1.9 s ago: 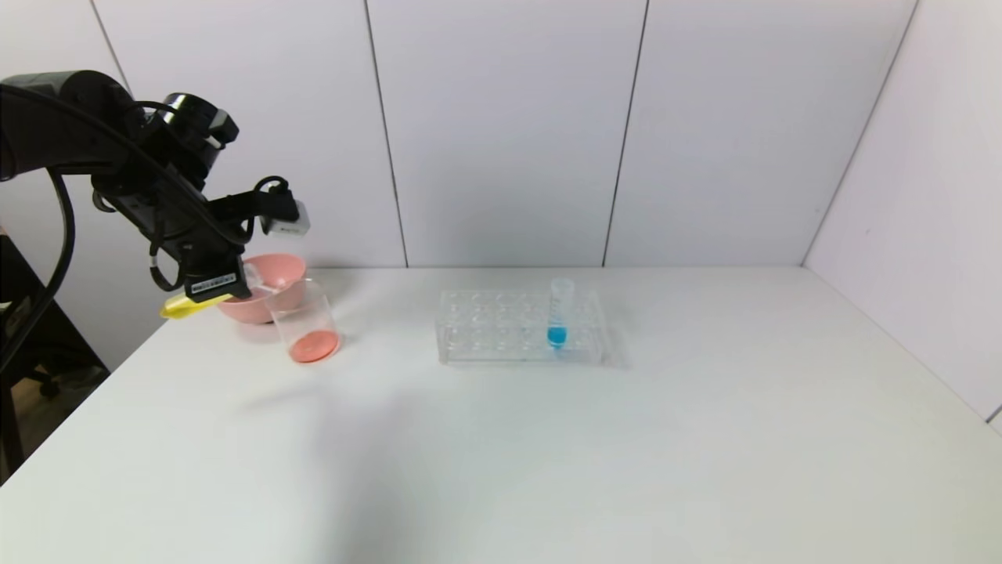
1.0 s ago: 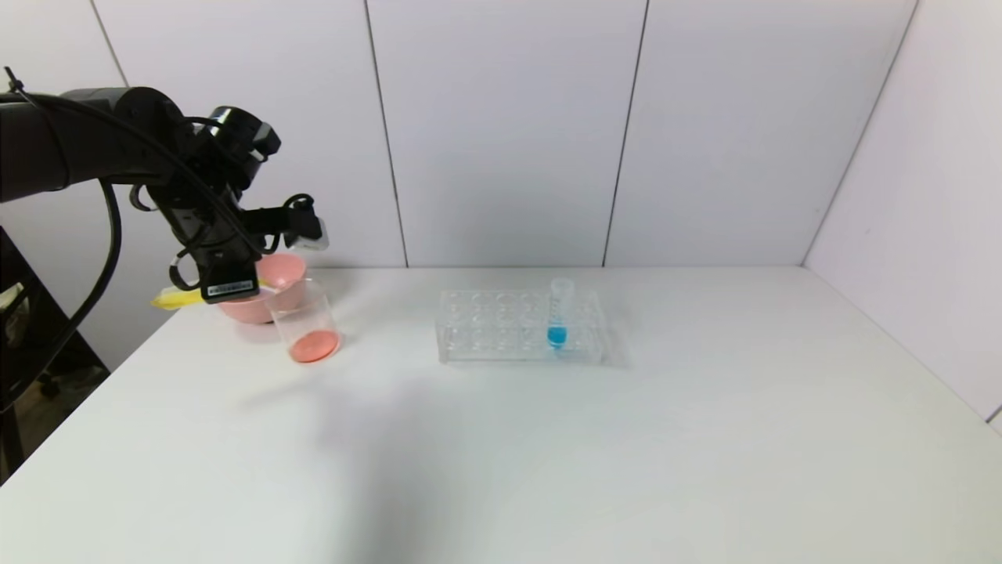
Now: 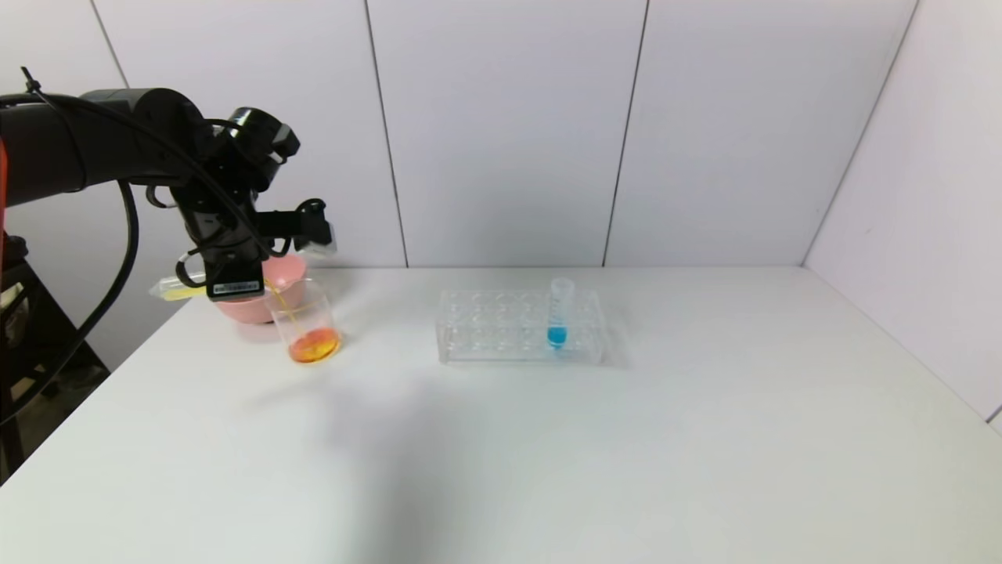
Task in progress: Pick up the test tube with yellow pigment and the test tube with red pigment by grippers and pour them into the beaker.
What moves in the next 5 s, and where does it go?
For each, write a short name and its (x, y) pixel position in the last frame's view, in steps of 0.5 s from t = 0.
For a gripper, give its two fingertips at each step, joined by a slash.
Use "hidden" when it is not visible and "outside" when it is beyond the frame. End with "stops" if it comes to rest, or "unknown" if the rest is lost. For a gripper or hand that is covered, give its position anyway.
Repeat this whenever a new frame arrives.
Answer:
clear test tube for yellow pigment: (211, 285) (211, 277) (203, 272) (203, 265) (210, 269) (219, 283) (217, 264) (219, 232) (244, 241) (264, 265) (269, 273)
robot's left gripper: (240, 269)/(242, 284) (239, 261)/(240, 277) (229, 256)/(230, 272) (227, 250)/(227, 266) (238, 254)/(239, 270) (246, 259)/(255, 271) (226, 237)/(244, 243) (198, 201)/(216, 199) (235, 207)/(250, 206) (252, 228)/(266, 226) (249, 225)/(263, 224)

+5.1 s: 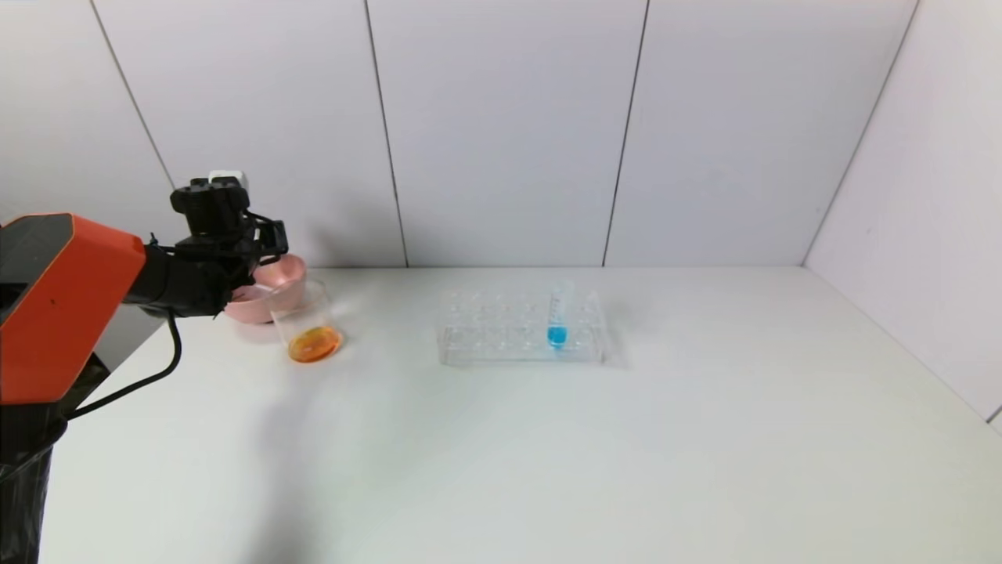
robot's left gripper: (248, 227)/(263, 226) (245, 225)/(264, 224) (228, 224)/(284, 220) (226, 210)/(294, 207) (137, 165)/(235, 167) outside outside outside outside stops

